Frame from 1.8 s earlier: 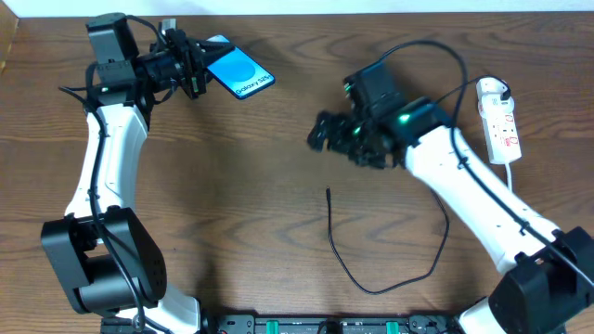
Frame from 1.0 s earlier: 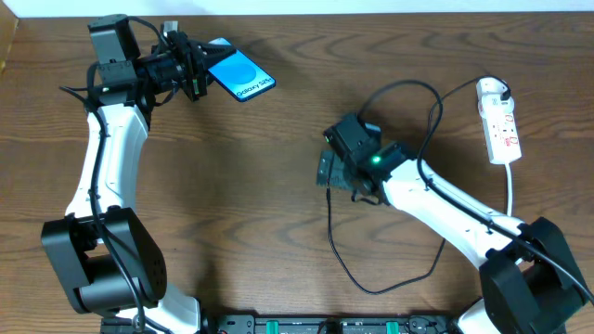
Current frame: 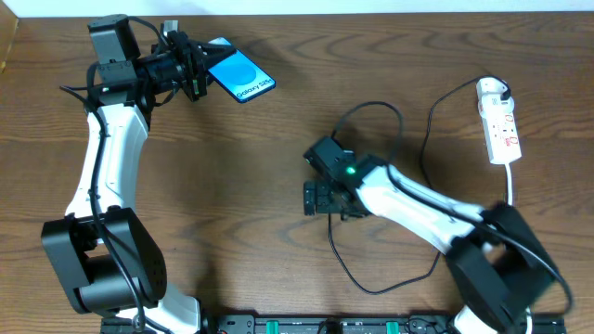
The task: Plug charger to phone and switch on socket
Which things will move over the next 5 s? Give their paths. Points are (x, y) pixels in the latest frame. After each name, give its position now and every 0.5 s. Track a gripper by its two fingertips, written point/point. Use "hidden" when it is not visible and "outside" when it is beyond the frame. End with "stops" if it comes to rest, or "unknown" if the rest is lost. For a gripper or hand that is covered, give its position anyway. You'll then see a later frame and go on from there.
blue-screen Galaxy smartphone: (238, 70) (238, 70) (238, 70) (238, 70) (237, 67) (232, 56) (230, 50) stops
black charging cable plug: (329, 195) (329, 195) (329, 195) (329, 195) (319, 164) (303, 107) (284, 102) (266, 113) (261, 111) (259, 104) (258, 100)
robot's left gripper: (234, 51)/(234, 50) (234, 51)/(234, 50) (234, 51)/(234, 50) (234, 51)/(234, 50) (234, 51)/(233, 50) (228, 25)/(228, 24) (230, 11)/(230, 11) (230, 12)/(230, 12) (232, 16)/(232, 15) stops
robot's right gripper: (311, 204)/(353, 205) (313, 203)/(345, 203) (324, 202)/(332, 202) (327, 202)/(327, 202) (314, 178)/(314, 178) (302, 116)/(302, 116) (287, 112)/(287, 112) (267, 129)/(267, 129) (266, 126)/(266, 126) (262, 116)/(262, 116) (261, 113)/(261, 113)

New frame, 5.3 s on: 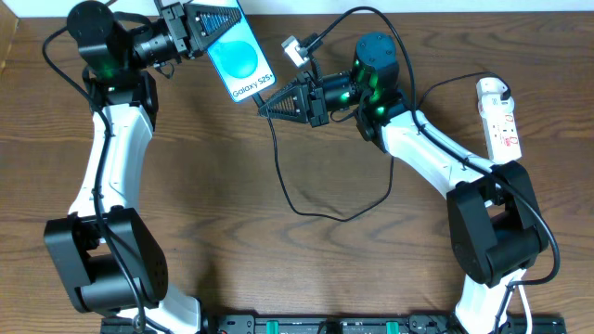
blue-screen Galaxy smartphone: (235, 50) (223, 48) (224, 48) (230, 49) stops
robot's left gripper: (238, 14)/(238, 14) (222, 11)/(223, 11) (224, 13)/(224, 13) (234, 14)/(234, 14) stops

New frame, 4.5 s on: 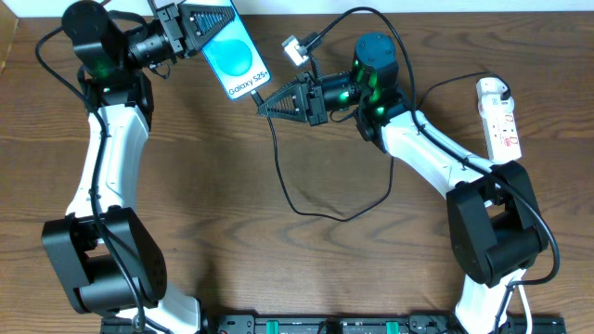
blue-screen Galaxy smartphone: (230, 48) (230, 48) (231, 50) (228, 52) (222, 52) (235, 57) (274, 105) (297, 136) (307, 149) (317, 162) (317, 164)
black charging cable plug: (257, 97) (257, 96) (256, 98) (252, 102) (247, 103) (259, 112) (288, 155) (305, 181) (312, 191) (320, 202) (320, 203)
robot's left gripper: (233, 14)/(233, 14) (233, 13)/(233, 13) (233, 15)/(233, 14) (224, 18)/(224, 18) (223, 19)/(224, 19) (233, 22)/(233, 21) (284, 85)/(284, 84) (322, 144)/(323, 143) (328, 149)/(329, 149) stops
robot's right gripper: (260, 110)/(260, 110) (259, 107)/(259, 107) (259, 106)/(259, 104) (261, 110)/(259, 94) (297, 74)/(304, 77) (313, 103)/(337, 115) (349, 98)/(386, 110) (367, 83)/(409, 94) stops

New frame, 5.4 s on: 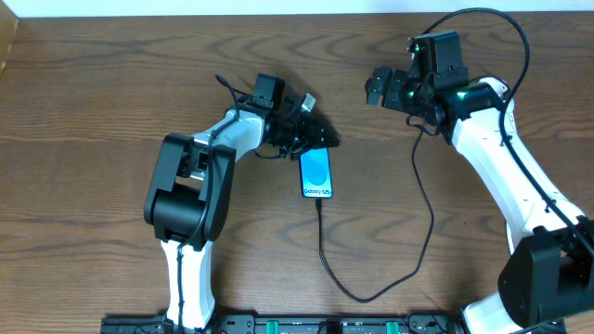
robot's left gripper: (322, 150)/(338, 143) (309, 155)/(335, 142) (296, 154)/(326, 142) (296, 153)/(326, 141) (296, 153)/(326, 142) (301, 150)/(332, 141) (300, 149)/(331, 141) (238, 120)/(276, 110) (219, 96)/(261, 86) stops
robot's right gripper: (368, 84)/(410, 95) (368, 84)/(410, 95) (368, 83)/(410, 94) (368, 83)/(410, 94) (368, 83)/(410, 94) (368, 83)/(410, 94) (368, 83)/(410, 94) (369, 85)/(410, 96) (369, 90)/(411, 101) (435, 61)/(481, 70) (533, 64)/(583, 66)

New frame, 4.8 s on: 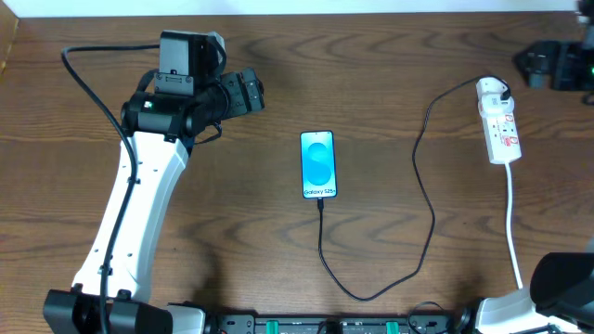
robot's right gripper: (519, 59)/(571, 60) (507, 87)/(546, 93) (478, 108)/(508, 115) (484, 109)/(517, 115) (479, 108)/(513, 113) (474, 107)/(508, 112) (476, 110)/(511, 115) (480, 112)/(515, 118) (478, 109)/(511, 116) stops

